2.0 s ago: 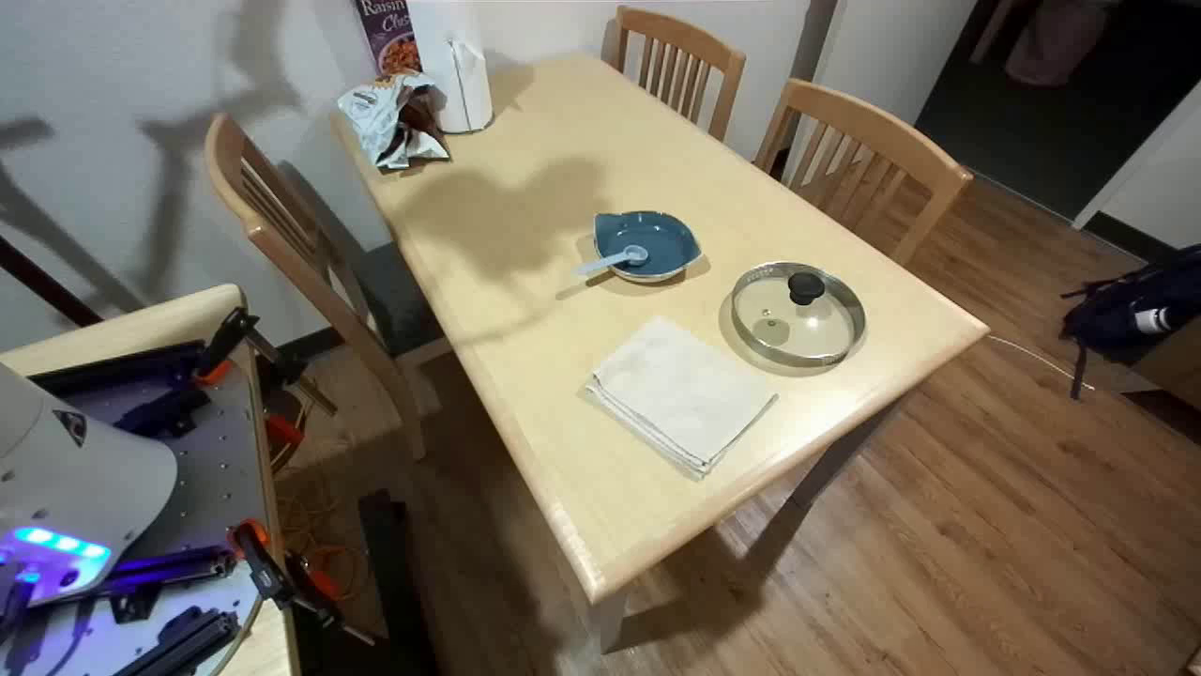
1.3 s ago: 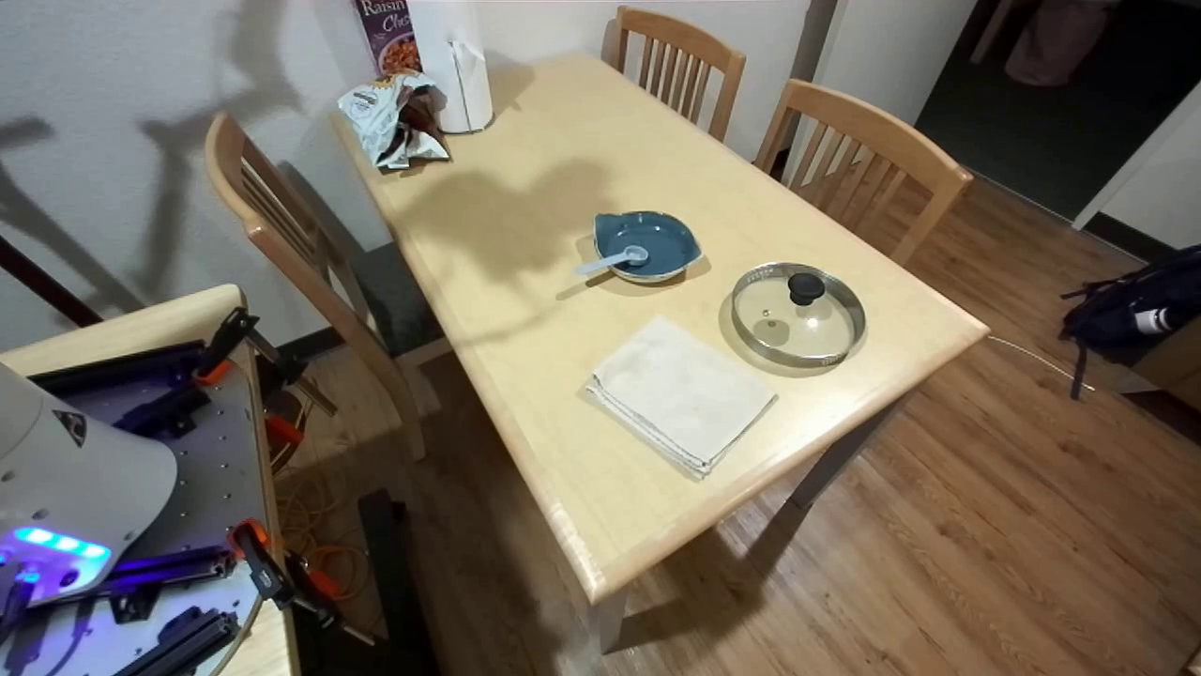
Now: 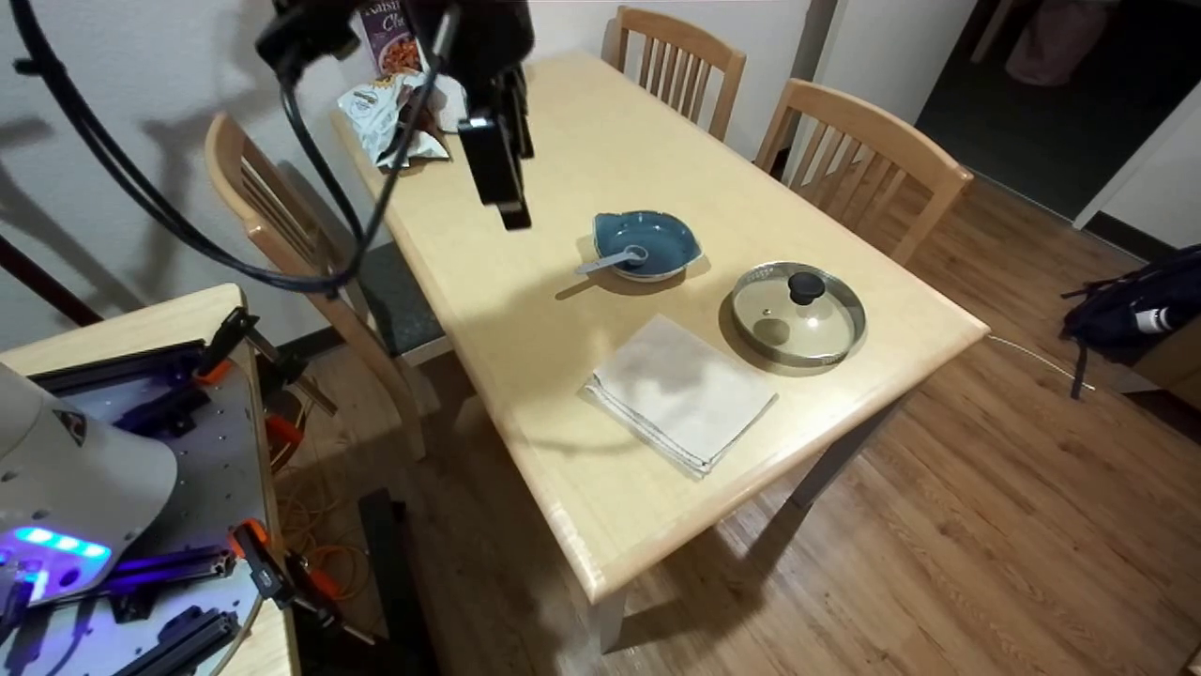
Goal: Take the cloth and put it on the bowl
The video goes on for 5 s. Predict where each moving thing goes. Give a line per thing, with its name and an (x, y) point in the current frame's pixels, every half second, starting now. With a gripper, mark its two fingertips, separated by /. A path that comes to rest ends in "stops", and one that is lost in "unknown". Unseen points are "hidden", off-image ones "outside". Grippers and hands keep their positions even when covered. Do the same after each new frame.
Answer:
gripper: (517, 223)/(523, 161) (558, 282)/(565, 216) (541, 358)/(549, 296) (569, 416)/(573, 355) (654, 396)/(638, 334) (652, 385)/(627, 325) (666, 388)/(633, 331) (669, 397)/(632, 342) (671, 387)/(632, 334) (680, 385)/(639, 342) (661, 391)/(625, 352)

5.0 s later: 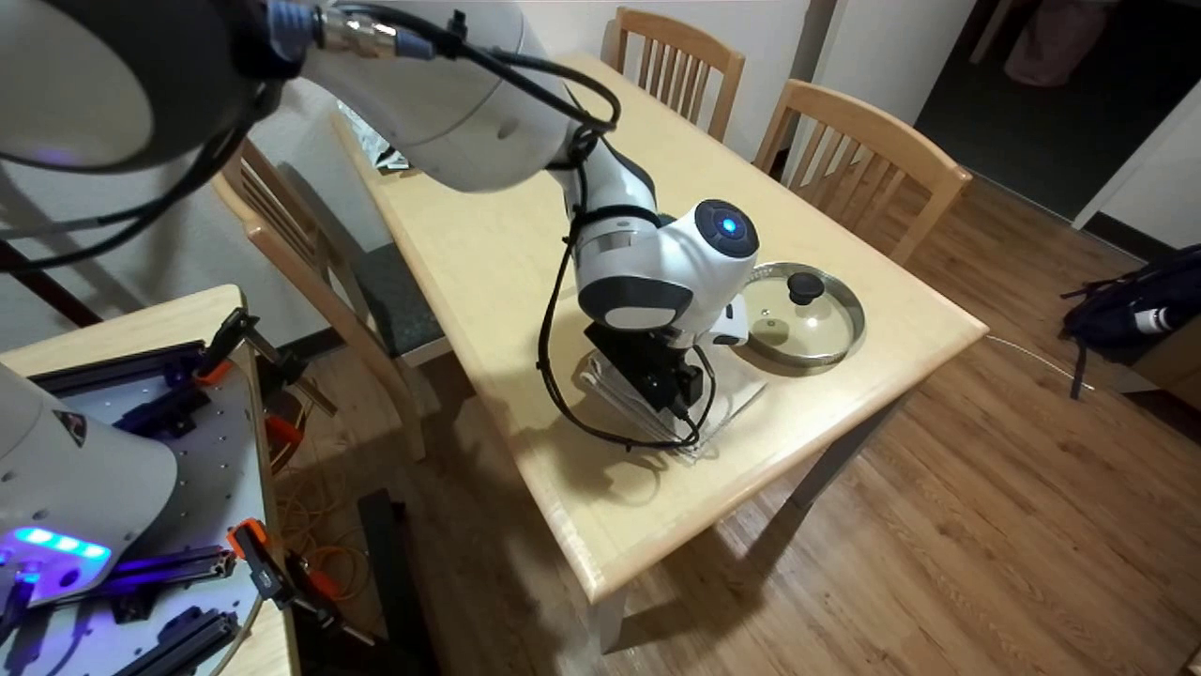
folded white cloth: (674, 387) (657, 343) (630, 307) (608, 279) (663, 326) (717, 356) (731, 338) (713, 310) (706, 250) (664, 195) (623, 140)
blue bowl: (647, 246) (647, 245) (643, 235) (640, 214) stops
gripper: (661, 391)/(625, 352) (641, 351)/(620, 331) (614, 308)/(609, 304) (584, 271)/(583, 269) (637, 315)/(636, 313) (704, 359)/(703, 358) (700, 314)/(698, 313) (702, 327)/(700, 326) (693, 246)/(692, 245) (694, 238)/(693, 237) (618, 127)/(617, 127)

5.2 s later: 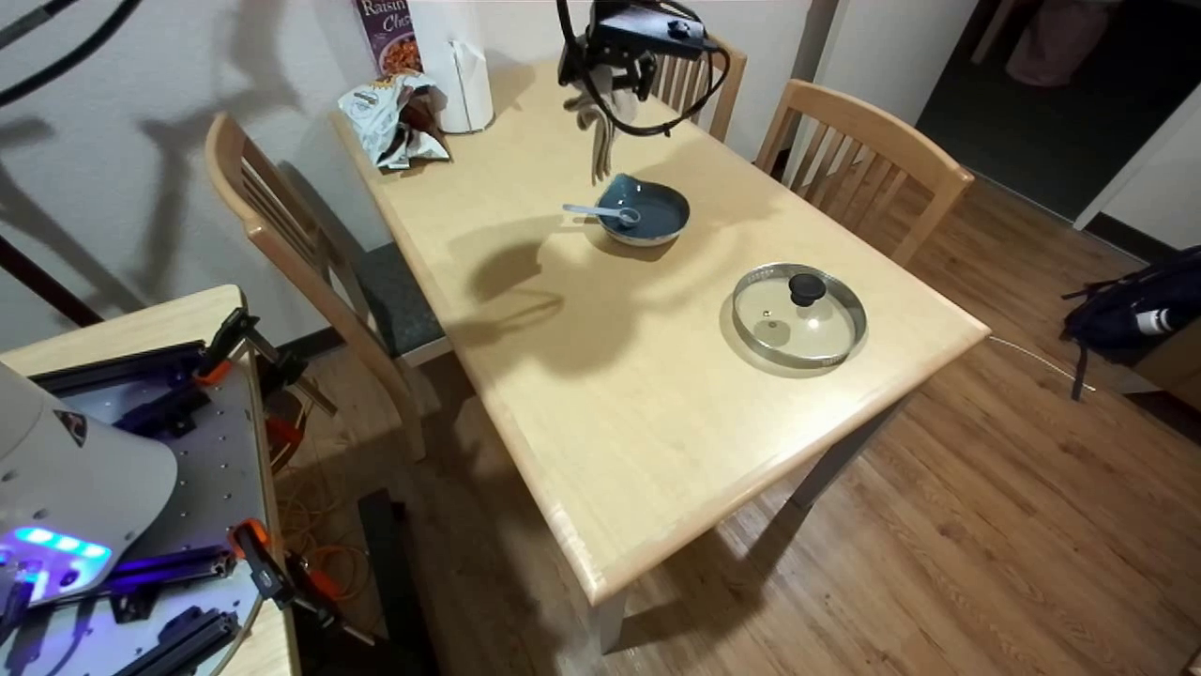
folded white cloth: (606, 118) (615, 126) (624, 131) (627, 133) (639, 146) (650, 187) (648, 213) (633, 226) (616, 234) (607, 233) (604, 233)
gripper: (597, 110)/(596, 109) (606, 118)/(605, 117) (622, 121)/(621, 121) (625, 123)/(625, 123) (632, 130)/(631, 130) (650, 176)/(650, 176) (641, 196)/(640, 196) (640, 207)/(629, 208) (655, 212)/(621, 213) (669, 196)/(620, 191) (642, 181)/(589, 157)

